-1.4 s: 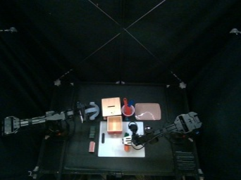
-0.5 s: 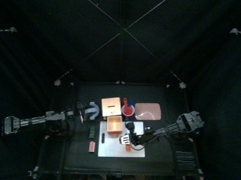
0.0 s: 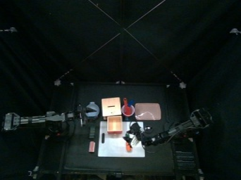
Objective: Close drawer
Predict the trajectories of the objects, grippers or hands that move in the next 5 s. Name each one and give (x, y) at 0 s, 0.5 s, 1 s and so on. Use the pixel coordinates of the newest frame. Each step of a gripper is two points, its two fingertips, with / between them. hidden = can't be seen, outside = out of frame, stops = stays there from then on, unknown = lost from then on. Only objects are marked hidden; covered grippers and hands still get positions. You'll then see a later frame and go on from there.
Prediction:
robot's left gripper: (96, 111)/(97, 119) (97, 113)/(97, 121) (97, 113)/(97, 120) (98, 113)/(98, 121) (99, 119)/(100, 123) (101, 122)/(102, 126) (107, 123)/(107, 127) (107, 124)/(108, 129) (107, 123)/(108, 127) (106, 122)/(107, 126) (106, 121)/(106, 125)
robot's right gripper: (123, 139)/(127, 133) (129, 136)/(132, 128) (133, 133)/(135, 125) (131, 126)/(134, 120) (129, 122)/(130, 122) (125, 120)/(126, 120) (122, 120)/(122, 120) (119, 120)/(119, 120) stops

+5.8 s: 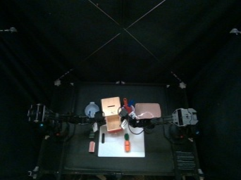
wooden drawer with red front: (114, 124) (114, 123) (114, 123) (114, 123) (114, 123) (114, 123) (114, 123) (114, 122) (113, 121) (113, 119) (112, 115)
robot's left gripper: (107, 121)/(107, 125) (107, 120)/(107, 124) (105, 120)/(105, 124) (104, 120)/(105, 124) (101, 118)/(102, 122) (100, 97)/(102, 101) (106, 92)/(108, 95) (112, 94)/(113, 97) stops
robot's right gripper: (119, 121)/(119, 120) (119, 119)/(120, 119) (119, 120)/(120, 119) (124, 119)/(124, 119) (124, 128)/(124, 127) (122, 138)/(122, 137) (118, 141)/(118, 141) (115, 141)/(116, 141) (114, 134)/(115, 134) (115, 130)/(115, 129) (113, 125)/(113, 125)

